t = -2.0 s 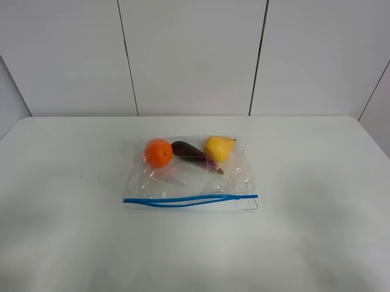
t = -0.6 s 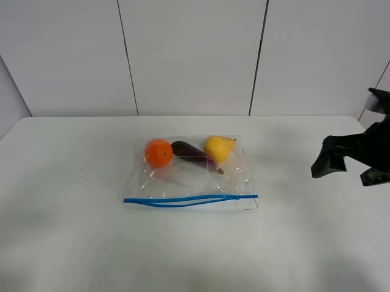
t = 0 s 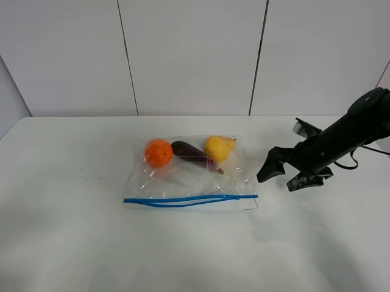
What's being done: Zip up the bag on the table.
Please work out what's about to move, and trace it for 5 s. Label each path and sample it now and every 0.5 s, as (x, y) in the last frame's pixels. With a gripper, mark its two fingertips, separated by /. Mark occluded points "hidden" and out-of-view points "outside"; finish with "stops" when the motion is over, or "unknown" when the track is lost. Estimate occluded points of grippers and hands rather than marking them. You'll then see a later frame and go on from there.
clear zip bag with blue zipper: (190, 172) (190, 172) (190, 172) (190, 172) (190, 172) (190, 172) (190, 172) (190, 172) (183, 165) (182, 163) (183, 157)
right gripper: (258, 181)/(289, 190) (239, 184)/(261, 196) (235, 181)/(254, 193) (232, 178)/(249, 190) (234, 180)/(248, 191) (237, 185)/(247, 191) (240, 188)/(246, 191) (241, 189)/(243, 192) (232, 175)/(234, 179) (230, 171)/(232, 175) (235, 159)/(236, 163)

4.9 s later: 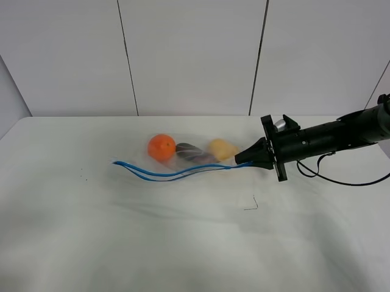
left gripper: outside outside outside outside (117, 103)/(105, 79) (162, 123)/(154, 101) (218, 153)/(214, 132) (239, 167)/(235, 145) (237, 165)/(232, 145) (233, 165)/(228, 149) (232, 162)/(227, 149)
right gripper: (235, 159)/(236, 164) (235, 157)/(236, 162) (234, 154)/(236, 159) (234, 153)/(236, 158) (234, 153)/(236, 158) (234, 151)/(235, 157) (233, 149)/(235, 154) stops

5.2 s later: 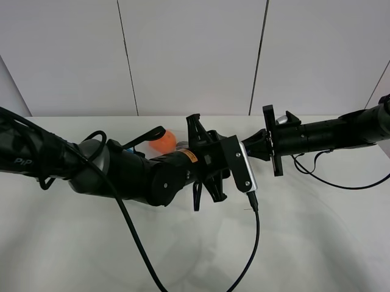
clear zip bag with blue zipper: (183, 149) (183, 149) (183, 148) (184, 147) (184, 146) (185, 144) stops
left gripper: (232, 161)/(227, 149) (230, 156)/(228, 151) (229, 153)/(228, 151) (217, 151)/(217, 150) (206, 149)/(206, 148) (186, 147)/(186, 145) (156, 144)/(155, 142) (126, 141)/(125, 139) (122, 140)/(121, 138) (116, 144)/(109, 134) (107, 145)/(96, 134)

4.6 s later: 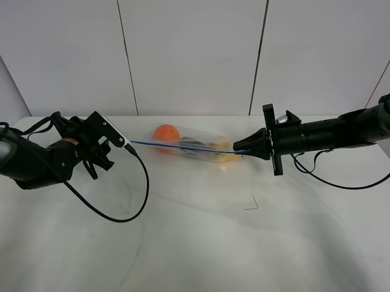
left gripper: (115, 145)/(106, 133) (105, 145)/(94, 134) (94, 148)/(80, 138) (84, 160)/(61, 155) (74, 171)/(43, 172) (57, 187)/(21, 190) (31, 219)/(5, 220) outside outside outside outside

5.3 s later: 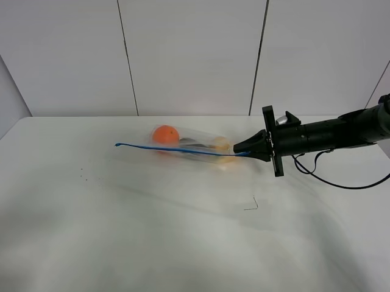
clear zip bag with blue zipper: (187, 145) (187, 147) (187, 172) (186, 176) stops
orange: (166, 139) (166, 139) (162, 146) stops
purple eggplant: (197, 150) (197, 150) (196, 159) stops
right gripper: (233, 148)/(235, 154) (234, 149)/(236, 155) (246, 152)/(268, 170) (289, 143)/(324, 151) (328, 171)/(362, 174) (361, 220)/(387, 225) outside outside outside outside outside

